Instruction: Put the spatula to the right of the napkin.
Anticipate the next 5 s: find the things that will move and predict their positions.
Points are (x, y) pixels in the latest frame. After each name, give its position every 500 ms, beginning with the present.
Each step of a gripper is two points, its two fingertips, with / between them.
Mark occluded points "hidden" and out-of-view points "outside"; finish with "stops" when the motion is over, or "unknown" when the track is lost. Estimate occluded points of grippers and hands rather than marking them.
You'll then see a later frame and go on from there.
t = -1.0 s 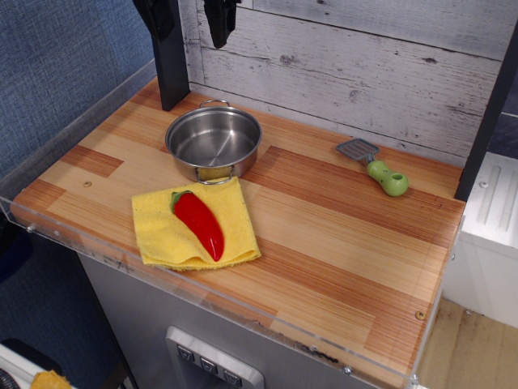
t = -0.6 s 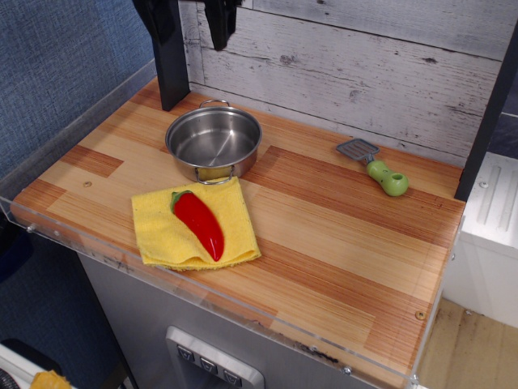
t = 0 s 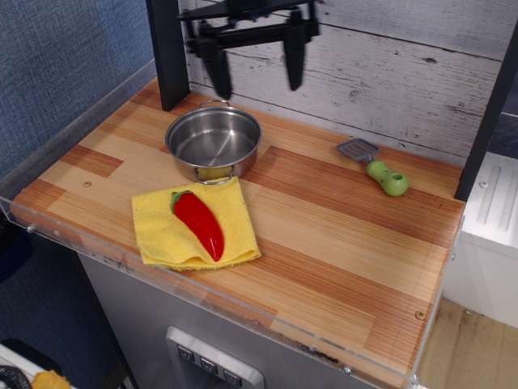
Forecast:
green-handled spatula: (374, 167) (374, 167) (374, 167) (374, 167) (374, 167) (380, 167) (382, 156) (369, 127) (348, 98) (321, 145) (314, 193)
black robot gripper: (227, 100)/(295, 90) (294, 136)/(361, 125) (319, 154)/(381, 144) (343, 171)/(401, 164) (368, 189)/(422, 183) (374, 187)/(406, 183) (375, 178)/(400, 175) (358, 151)/(387, 148) (333, 122)/(368, 118) (302, 166)/(339, 167) (294, 212)/(328, 217)

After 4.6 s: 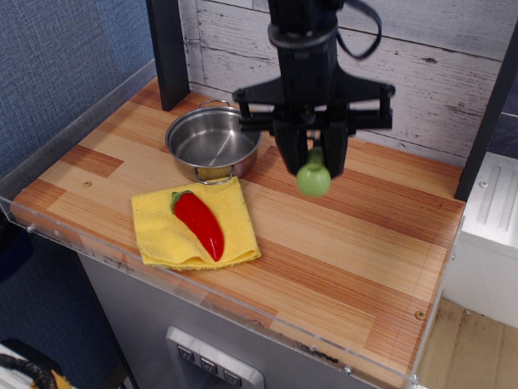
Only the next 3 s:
green-handled spatula: (316, 154) (313, 203) (310, 252) (309, 278) (309, 285) stops
black robot gripper: (296, 175)/(333, 177) (293, 221)/(326, 227) (290, 266)/(319, 277) (286, 290)/(314, 305) (278, 294)/(314, 314) (262, 288)/(321, 317) (265, 230)/(330, 259)

